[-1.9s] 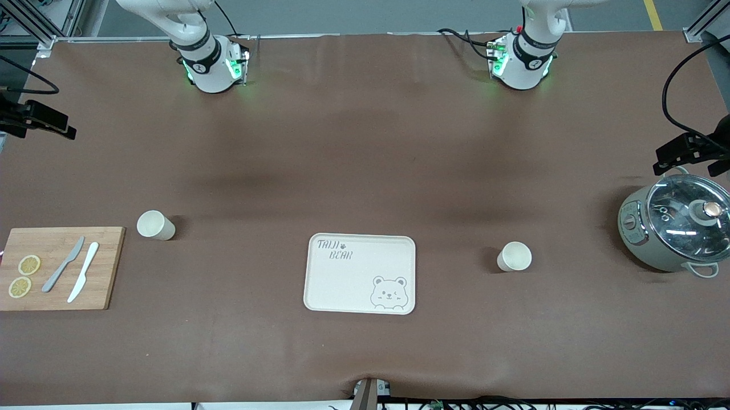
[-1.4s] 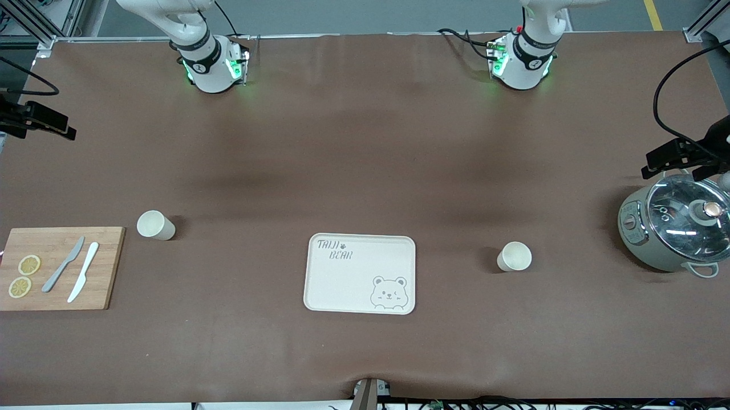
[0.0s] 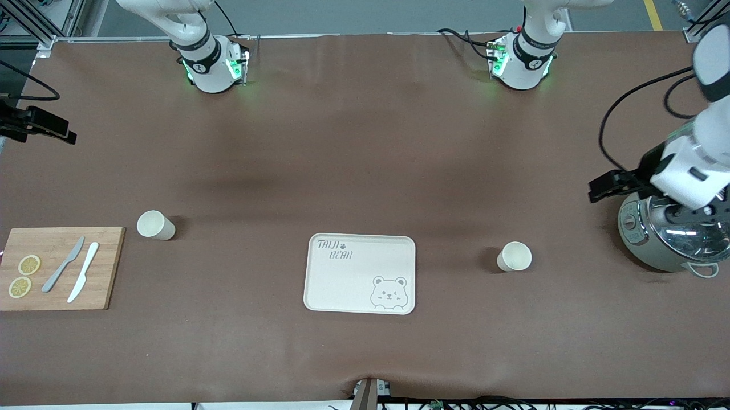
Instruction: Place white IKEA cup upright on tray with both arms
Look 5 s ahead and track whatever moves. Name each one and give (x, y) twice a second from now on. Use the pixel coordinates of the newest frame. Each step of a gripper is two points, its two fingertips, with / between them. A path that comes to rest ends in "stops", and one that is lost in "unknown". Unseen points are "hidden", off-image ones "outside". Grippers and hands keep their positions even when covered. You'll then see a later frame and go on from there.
robot's left gripper: (593, 199)/(638, 195) (557, 231)/(599, 226) (540, 266)/(579, 261) (528, 281)/(563, 277) (522, 280)/(556, 275) (516, 272)/(549, 268) (516, 263)/(549, 258) stops
robot's right gripper: (29, 138)/(74, 140) (29, 145)/(74, 146) (35, 154)/(80, 155) (37, 156)/(81, 158) (44, 169)/(87, 171) (42, 172)/(85, 175) (50, 179)/(90, 182) (61, 185)/(100, 189) (70, 191)/(108, 194) (75, 194)/(111, 198) (79, 196)/(114, 200)

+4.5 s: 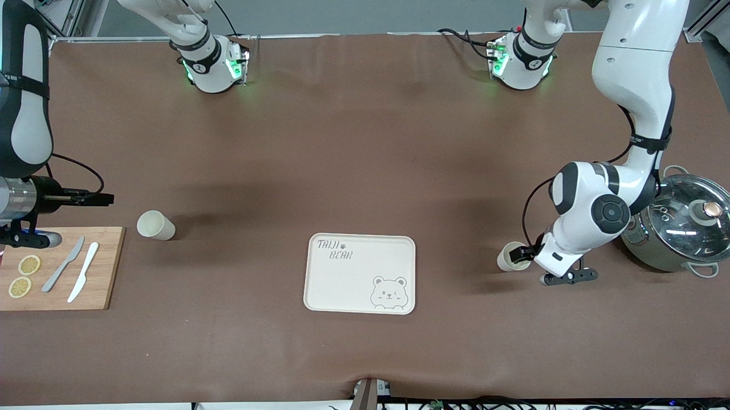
white cup: (514, 257) (514, 257) (514, 257) (514, 257) (515, 257) (517, 259) (513, 247) (509, 235) (498, 229) (476, 230) (436, 230)
robot's left gripper: (516, 261)/(547, 257) (518, 260)/(548, 257) (514, 260)/(545, 257) (513, 260)/(537, 257) (522, 260)/(527, 259) (525, 261)/(526, 260) (532, 255)/(534, 255) (533, 237)/(534, 236) (508, 228)/(510, 227) (488, 229)/(489, 229) (449, 228)/(450, 227)
robot's right gripper: (75, 195)/(111, 199) (79, 195)/(114, 200) (83, 196)/(117, 201) (85, 196)/(119, 201) (86, 196)/(120, 201) (88, 200)/(121, 205) (94, 210)/(126, 216) (92, 211)/(123, 216) (103, 214)/(133, 219) (117, 216)/(145, 221) (133, 218)/(147, 221)

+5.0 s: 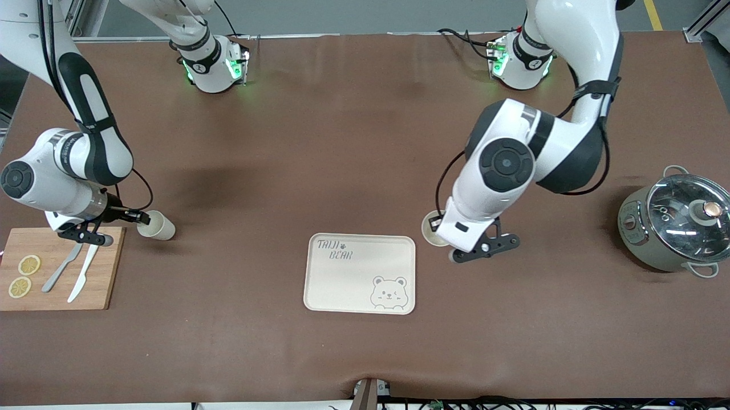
white cup: (438, 229) (419, 238) (408, 252) (399, 262) (391, 269) (386, 274) stops
white cup: (156, 226) (155, 224) (156, 224) (154, 223) (150, 222) (146, 220) (141, 219) (142, 219) (150, 219) (163, 222) (182, 225)
robot's left gripper: (452, 228)/(453, 227) (431, 238)/(432, 238) (421, 255)/(423, 254) (402, 260)/(404, 260) (397, 267)/(399, 267) (395, 273)/(396, 273) (395, 273)/(397, 273) (396, 273)/(397, 273) (395, 274)/(397, 274) (391, 276)/(400, 274) (380, 278)/(411, 271)
robot's right gripper: (132, 218)/(147, 221) (143, 221)/(143, 221) (143, 221)/(144, 221) (141, 219)/(142, 219) (136, 218)/(137, 219) (129, 215)/(130, 215) (124, 216)/(125, 216) (125, 217)/(126, 217) (134, 215)/(135, 215) (148, 218)/(149, 218) (166, 220)/(167, 220)

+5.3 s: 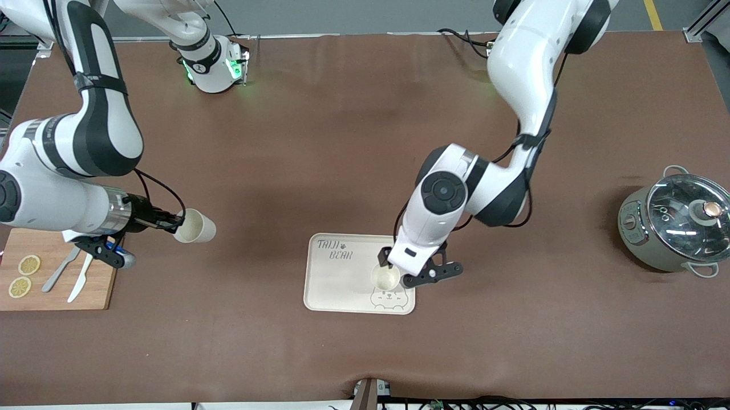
white cup: (194, 227) (218, 230) (242, 240) (263, 247) (284, 251) (305, 255) (320, 258) stops
robot's left gripper: (389, 265)/(423, 257) (486, 218)/(531, 216) (579, 220)/(626, 221) (588, 237)/(633, 238) (584, 244)/(628, 244) stops
robot's right gripper: (180, 220)/(181, 220) (208, 222)/(209, 223) (230, 232)/(231, 232) (252, 236)/(253, 237) (283, 245)/(283, 246) (305, 255)/(305, 255) (315, 254)/(316, 255) (312, 251)/(320, 259) (304, 241)/(326, 263) (289, 230)/(314, 252) (256, 227)/(282, 249)

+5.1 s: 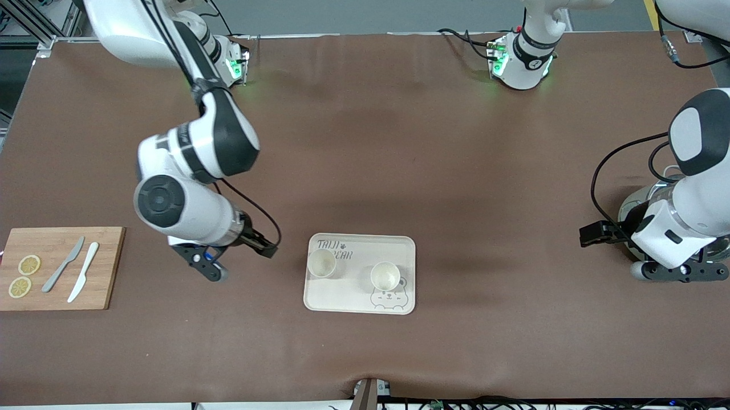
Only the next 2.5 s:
robot's right gripper: (244, 225)/(272, 247) (190, 219)/(222, 238) (134, 215)/(168, 230) (72, 208)/(111, 214) (53, 178)/(94, 182) (48, 161)/(91, 161)

